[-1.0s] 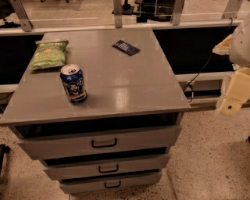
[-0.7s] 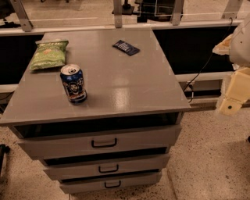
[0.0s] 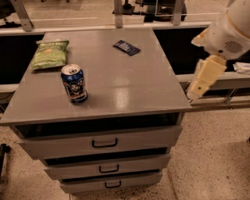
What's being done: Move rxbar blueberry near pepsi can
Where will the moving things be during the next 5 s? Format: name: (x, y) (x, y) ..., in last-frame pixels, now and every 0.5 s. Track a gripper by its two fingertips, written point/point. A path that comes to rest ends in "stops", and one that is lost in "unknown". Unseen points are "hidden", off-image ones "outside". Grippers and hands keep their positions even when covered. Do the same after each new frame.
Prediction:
robot gripper: (192, 98)/(189, 92) (170, 73)/(167, 68) (162, 65)/(160, 60) (154, 67)/(152, 62) (140, 66)/(139, 62) (129, 60)/(128, 56) (121, 55)/(120, 51) (116, 54)/(115, 49) (117, 52)/(116, 47) (119, 51)/(118, 46) (122, 50)/(121, 45)

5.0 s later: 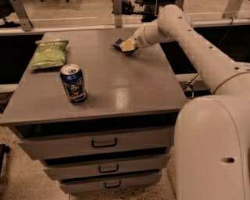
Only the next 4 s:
dark blue rxbar blueberry: (125, 47) (124, 47) (121, 59) (118, 69) (113, 76) (106, 80) (104, 84) (105, 88) (105, 92)
robot gripper: (122, 50)/(121, 45) (122, 51)/(121, 46) (122, 62)/(121, 54) (120, 73)/(119, 62) (116, 79)/(113, 68) (110, 83)/(106, 72) (110, 86)/(103, 71) (114, 89)/(103, 67) (118, 93)/(103, 64)

